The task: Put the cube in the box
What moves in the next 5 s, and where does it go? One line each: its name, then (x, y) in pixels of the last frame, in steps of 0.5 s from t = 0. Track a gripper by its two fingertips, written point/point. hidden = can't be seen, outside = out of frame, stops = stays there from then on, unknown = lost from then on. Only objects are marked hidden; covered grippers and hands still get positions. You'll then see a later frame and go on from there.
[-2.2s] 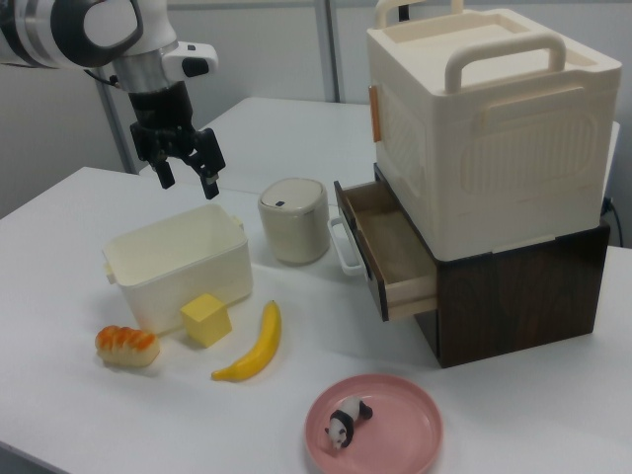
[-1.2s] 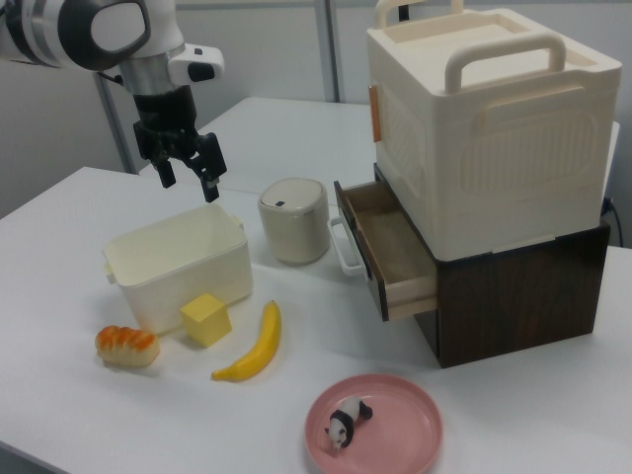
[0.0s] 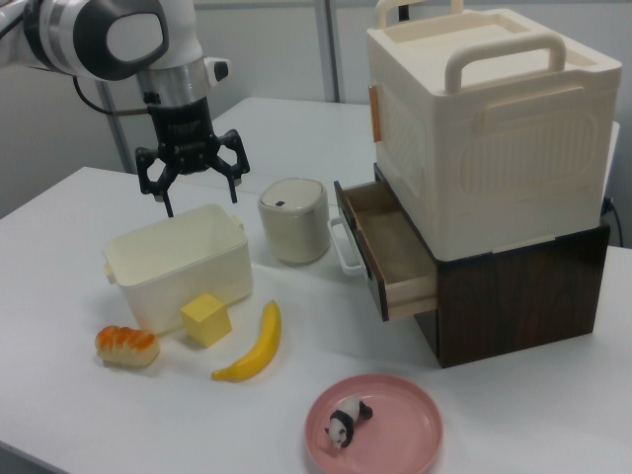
yellow cube: (206, 320) (206, 320) (206, 320) (206, 320) (206, 320) (206, 320) (206, 320) (206, 320) (205, 313) (205, 283) (205, 253)
gripper: (234, 202)/(175, 215) (234, 207)/(183, 228) (216, 229)/(171, 253) (218, 250)/(174, 274) (221, 272)/(178, 296) (222, 289)/(180, 312) (226, 300)/(186, 323) (229, 310)/(193, 333) (224, 317)/(203, 331) (229, 303)/(208, 317) (232, 256)/(208, 271)

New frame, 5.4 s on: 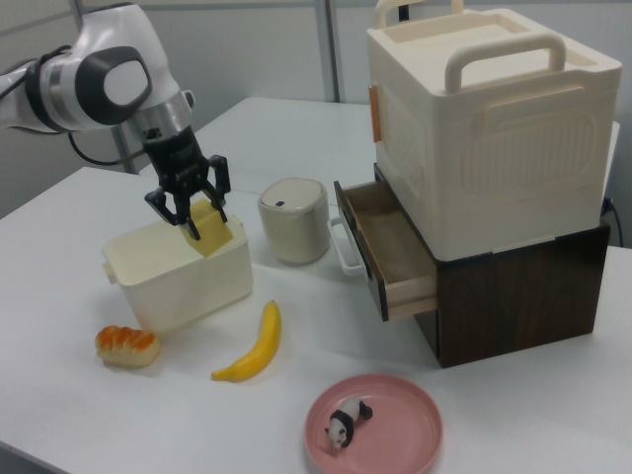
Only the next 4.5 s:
gripper: (224, 223)/(201, 239) (194, 214)/(172, 229) (194, 203)/(156, 229) (194, 200)/(156, 226) (193, 195)/(143, 214) (191, 203)/(144, 207) (216, 200)/(174, 191) (229, 184)/(189, 173) stops

